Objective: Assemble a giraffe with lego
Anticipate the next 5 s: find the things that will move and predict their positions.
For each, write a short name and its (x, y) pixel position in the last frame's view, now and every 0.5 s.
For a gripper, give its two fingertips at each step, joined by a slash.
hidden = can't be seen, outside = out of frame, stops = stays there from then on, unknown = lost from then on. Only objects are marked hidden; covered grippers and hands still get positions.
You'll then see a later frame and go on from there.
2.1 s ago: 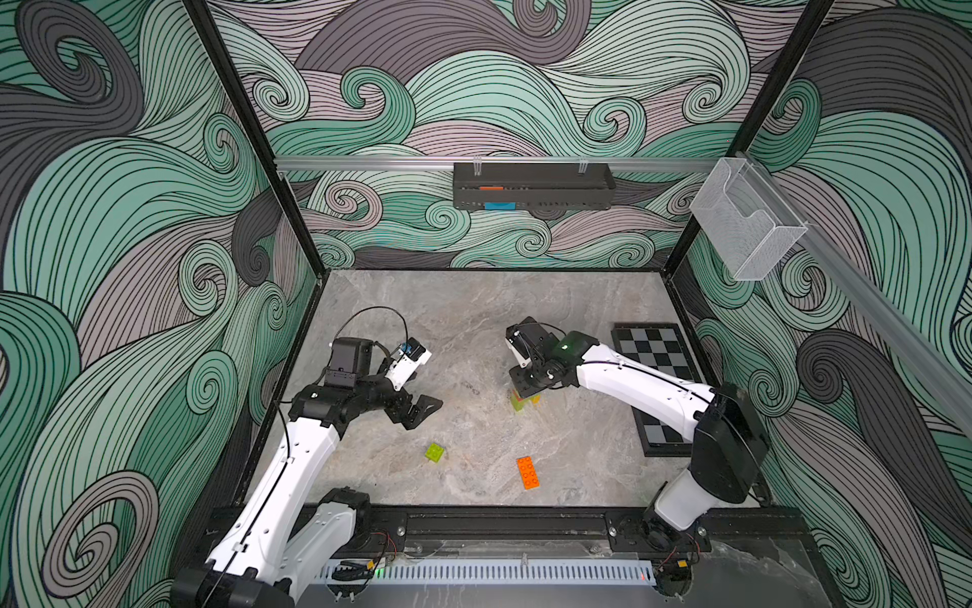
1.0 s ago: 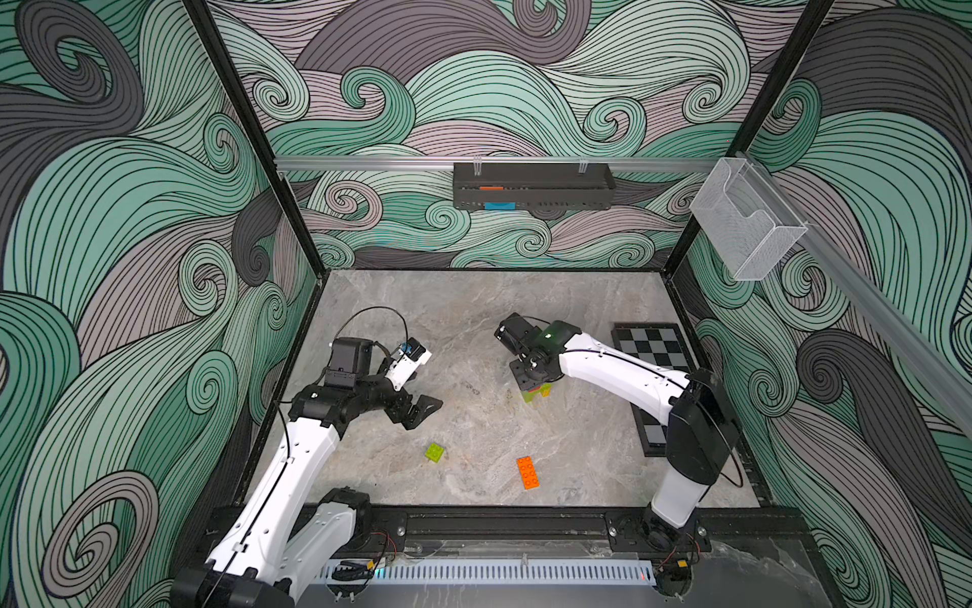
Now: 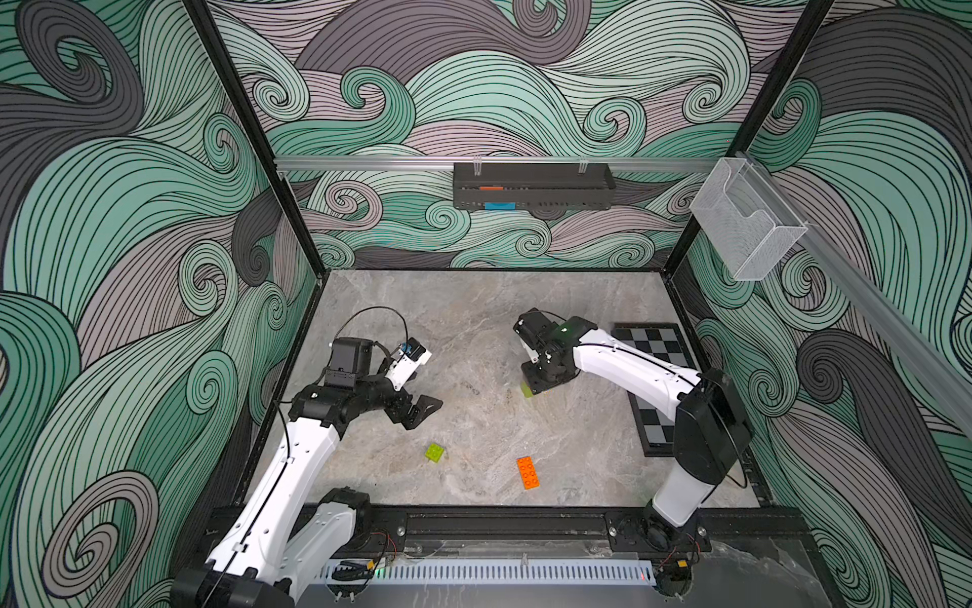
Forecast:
orange lego brick: (527, 471) (527, 471) (527, 473) (534, 477) (529, 447) (522, 416) (519, 407) (514, 405) (515, 404) (511, 375) (513, 358)
robot's left gripper: (416, 376)/(441, 404) (416, 376)/(441, 404) (416, 376)/(441, 404) (416, 376)/(441, 404) (414, 374)/(443, 391) (460, 378)/(480, 379) (499, 395)/(513, 395) (512, 398)/(517, 397) (514, 401)/(517, 401) (498, 356)/(500, 354) (513, 358)/(516, 355)
robot's right gripper: (532, 386)/(549, 380) (535, 407)/(563, 396) (518, 469)/(544, 454) (529, 481)/(542, 472) (528, 466)/(536, 456) (529, 416)/(534, 404) (518, 414)/(522, 401) (516, 412)/(520, 399) (515, 411)/(523, 389) (558, 360)/(576, 354) (540, 343)/(549, 346)

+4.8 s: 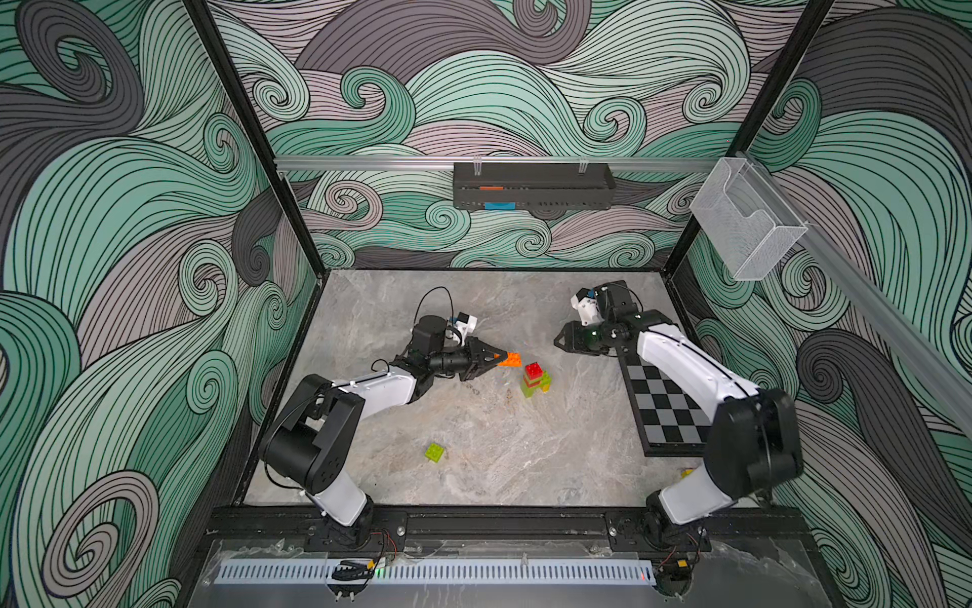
orange lego brick: (509, 359) (519, 357) (528, 360) (533, 364) (528, 365) (527, 370) stops
robot's left gripper: (504, 360)/(506, 357) (514, 358)/(516, 355) (524, 359)/(525, 357) (529, 362)/(530, 359) (522, 363)/(523, 360) (525, 366)/(525, 363) (524, 372)/(525, 368) (524, 371)/(525, 368) (515, 391)/(526, 373) (515, 392)/(528, 371) (490, 358)/(507, 345)
robot's right gripper: (554, 342)/(567, 345) (533, 359)/(542, 361) (541, 378)/(550, 381) (557, 369)/(568, 373) (553, 360)/(565, 366) (538, 369)/(551, 374) (533, 373)/(546, 378) (533, 369)/(544, 374) (532, 368)/(541, 372) (532, 368)/(537, 370) (537, 368)/(549, 372)

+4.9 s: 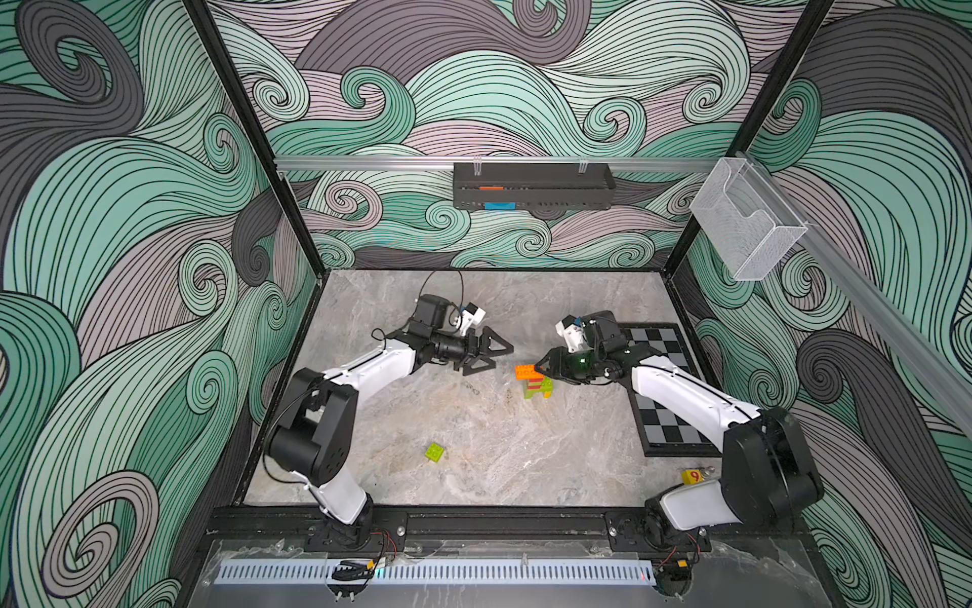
robot's left gripper: (494, 365)/(511, 350) (421, 326)/(449, 329) (365, 333)/(400, 328) (349, 337)/(386, 325) (350, 337)/(387, 325) (351, 336)/(388, 325) (352, 336)/(389, 325) (353, 336)/(389, 325) (371, 335)/(405, 331) (396, 330)/(427, 342) (428, 346)/(452, 372)
robot's right gripper: (535, 368)/(546, 372) (515, 378)/(534, 373) (461, 444)/(483, 421) (427, 464)/(444, 438) (430, 464)/(442, 443) (429, 456)/(438, 441) (433, 457)/(442, 441) (436, 454)/(443, 443) (457, 404)/(467, 395) (507, 371)/(519, 367) (540, 363)/(553, 361)

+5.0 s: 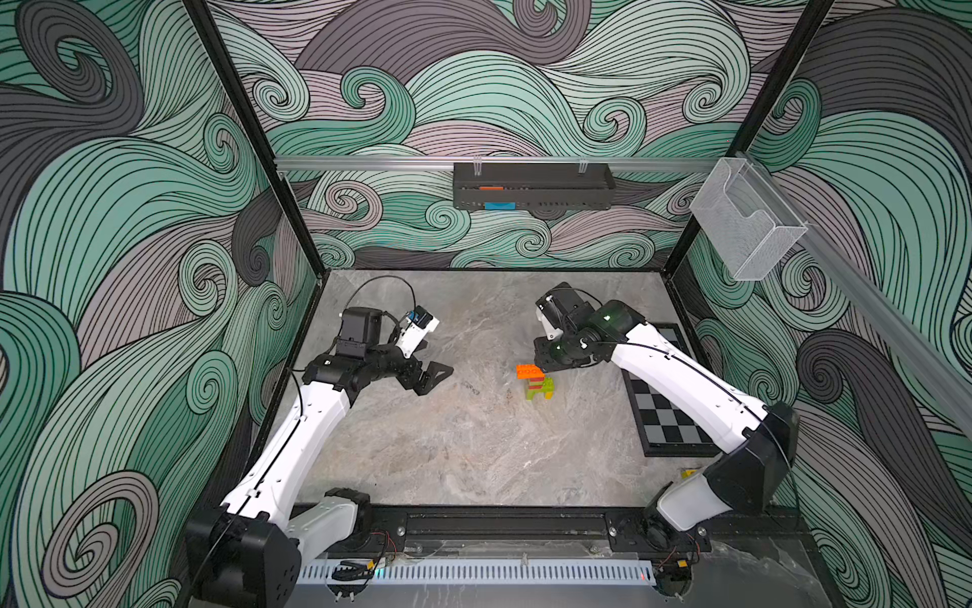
robot's left gripper: (426, 345)/(451, 370) (435, 362)/(456, 389) stops

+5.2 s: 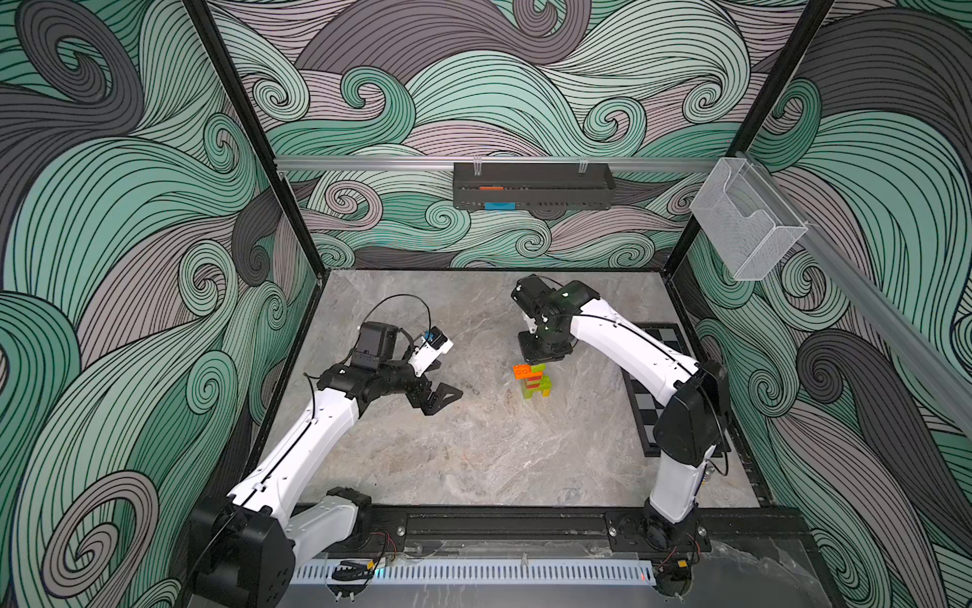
green, yellow and red lego body: (535, 386) (535, 386) (557, 406) (580, 425) (598, 441) (598, 441) (596, 442) (574, 436) (513, 391) stops
orange lego brick: (527, 372) (527, 372) (541, 395) (554, 417) (565, 435) (565, 435) (563, 434) (546, 419) (492, 369) stops
small lime green lego brick: (536, 368) (536, 368) (546, 388) (556, 408) (563, 424) (563, 424) (562, 423) (546, 408) (494, 360) stops
robot's left gripper: (440, 366)/(461, 395) (440, 366)/(461, 395) (440, 366)/(461, 395) (440, 366)/(461, 395) (436, 364)/(457, 392) (432, 361)/(454, 388) (431, 361)/(453, 387) (429, 360)/(452, 386) (408, 352)/(439, 372) (364, 342)/(402, 346) (359, 346)/(396, 346)
robot's right gripper: (530, 361)/(542, 359) (530, 362)/(541, 361) (532, 363)/(542, 362) (528, 354)/(537, 354) (536, 364)/(553, 362) (576, 413)/(606, 411) (584, 438)/(619, 447) (553, 437)/(582, 447) (491, 377)/(514, 391) (549, 360)/(580, 370) (599, 357)/(638, 357)

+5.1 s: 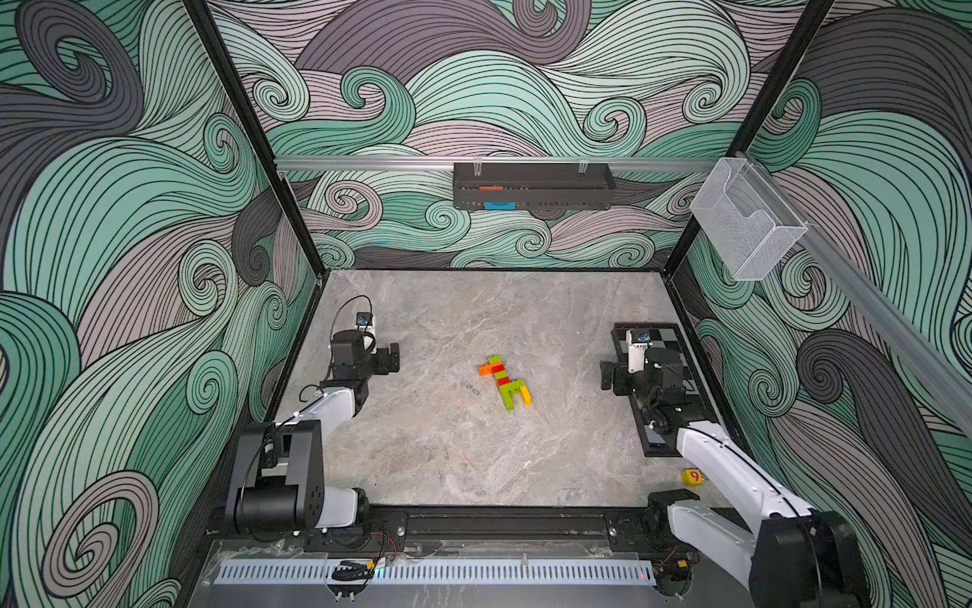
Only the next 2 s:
robot's right gripper: (602, 362)/(640, 361) (613, 349)/(651, 350) (600, 351)/(635, 351) (596, 346)/(631, 344) (591, 347)/(624, 342)

